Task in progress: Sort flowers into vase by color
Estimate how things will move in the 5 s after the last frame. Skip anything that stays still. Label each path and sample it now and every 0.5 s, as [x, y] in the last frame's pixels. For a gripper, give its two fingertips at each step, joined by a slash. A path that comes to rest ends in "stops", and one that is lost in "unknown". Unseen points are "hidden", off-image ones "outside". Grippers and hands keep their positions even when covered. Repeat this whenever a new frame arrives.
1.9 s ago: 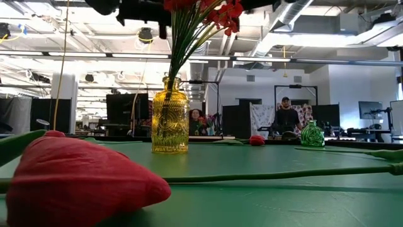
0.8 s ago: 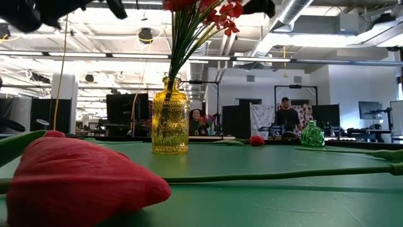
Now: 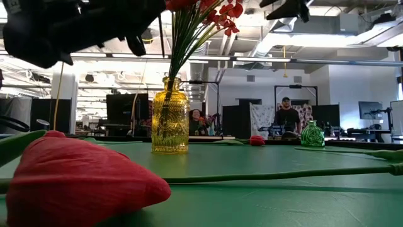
dark-stemmed red flower: [159, 13] [171, 15] [169, 21] [169, 28] [171, 39] [171, 45] [171, 48] [171, 52] stops
robot's left gripper: [164, 6]/[164, 6] [176, 16]/[176, 16] [174, 19]/[174, 18] [174, 26]/[174, 26] [174, 42]/[173, 42] [173, 52]/[172, 51] [174, 54]/[170, 50] [167, 63]/[159, 54] [156, 69]/[150, 60] [141, 44]/[138, 37] [140, 33]/[140, 32]
robot's right gripper: [260, 5]/[267, 18] [265, 3]/[270, 17] [264, 4]/[270, 18] [264, 4]/[270, 18] [264, 3]/[270, 18] [264, 3]/[270, 18] [264, 2]/[269, 18] [264, 1]/[269, 16] [264, 0]/[269, 15] outside outside

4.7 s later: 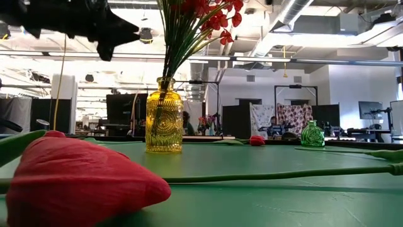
robot's left gripper: [139, 37]/[138, 31] [141, 37]/[141, 37] [140, 45]/[140, 45] [142, 41]/[142, 41] [140, 45]/[140, 45] [136, 53]/[136, 53] [132, 58]/[132, 58] stops
robot's right gripper: outside outside outside outside outside [246, 17]/[246, 18] [277, 52]/[278, 53] [318, 60]/[317, 61] [355, 85]/[339, 85] [371, 120]/[340, 124] [376, 149]/[350, 153]

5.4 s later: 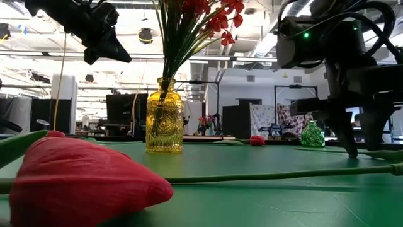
orange tulip: [368, 153] [344, 113] [321, 73] [297, 33] [298, 45] [300, 58] [301, 65] [303, 66] [307, 65] [324, 56] [332, 53]
green glass vase: [312, 135] [312, 135] [312, 135] [312, 135] [312, 135] [312, 135] [321, 135] [342, 135] [359, 135] stops
long-stemmed orange-red tulip: [315, 173] [311, 174] [307, 174] [303, 175] stops
robot's right gripper: [380, 166]/[360, 167] [364, 158]/[363, 158] [344, 92]/[344, 92] [292, 27]/[292, 27] [301, 54]/[301, 54] [299, 61]/[299, 61] [300, 65]/[300, 65] [303, 74]/[303, 74] [303, 60]/[303, 60] [322, 54]/[322, 54] [329, 50]/[329, 50]

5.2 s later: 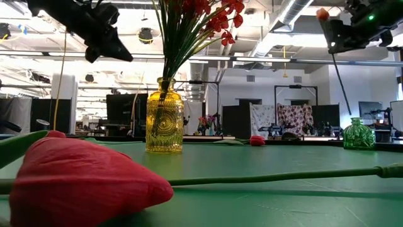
orange tulip: [332, 54] [336, 56] [338, 58] [338, 58] [338, 59] [337, 61] [337, 62] [336, 65] [334, 71] [332, 79] [327, 84]
green glass vase: [359, 135] [359, 135] [359, 135] [359, 135] [359, 135] [359, 135] [359, 135] [359, 135] [356, 135] [348, 135] [346, 135]
robot's right gripper: [330, 52]/[330, 52] [334, 48]/[334, 48] [334, 54]/[334, 54] [334, 54]/[334, 54] [334, 55]/[334, 55] [333, 56]/[333, 56] [334, 56]/[335, 56] [329, 60]/[329, 60] [330, 72]/[331, 72] [328, 72]/[329, 72] [321, 82]/[322, 82]

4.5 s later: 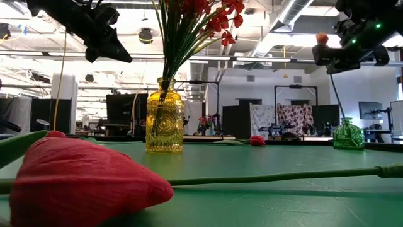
orange tulip: [332, 79] [327, 84] [323, 87] [323, 87] [322, 89] [321, 92] [320, 93] [318, 92] [319, 94] [321, 96] [323, 100]
green glass vase: [348, 135] [346, 135] [344, 135] [343, 135] [342, 135] [341, 135] [337, 135] [331, 135] [331, 135] [333, 135] [344, 135]
robot's right gripper: [328, 72]/[329, 72] [321, 82]/[322, 82] [318, 79]/[318, 79] [317, 79]/[317, 79] [313, 84]/[313, 84] [316, 86]/[316, 85] [313, 83]/[313, 83] [314, 84]/[314, 84] [315, 87]/[316, 87] [315, 89]/[317, 88] [314, 95]/[317, 94]

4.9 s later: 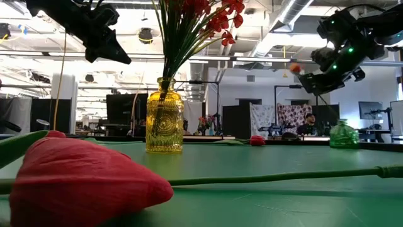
robot's left gripper: [130, 62]/[130, 62] [130, 62]/[130, 62] [130, 62]/[130, 62] [130, 62]/[130, 62] [130, 62]/[130, 62] [129, 62]/[129, 62] [110, 62]/[110, 62] [99, 54]/[98, 54] [99, 52]/[99, 52] stops
robot's right gripper: [314, 94]/[317, 94] [311, 96]/[320, 94] [313, 98]/[324, 96] [316, 96]/[325, 95] [316, 90]/[323, 95] [311, 70]/[315, 80] [331, 10]/[319, 35] outside/[320, 12] [291, 42]/[260, 74] [351, 184]/[317, 178] [377, 190]/[364, 185]

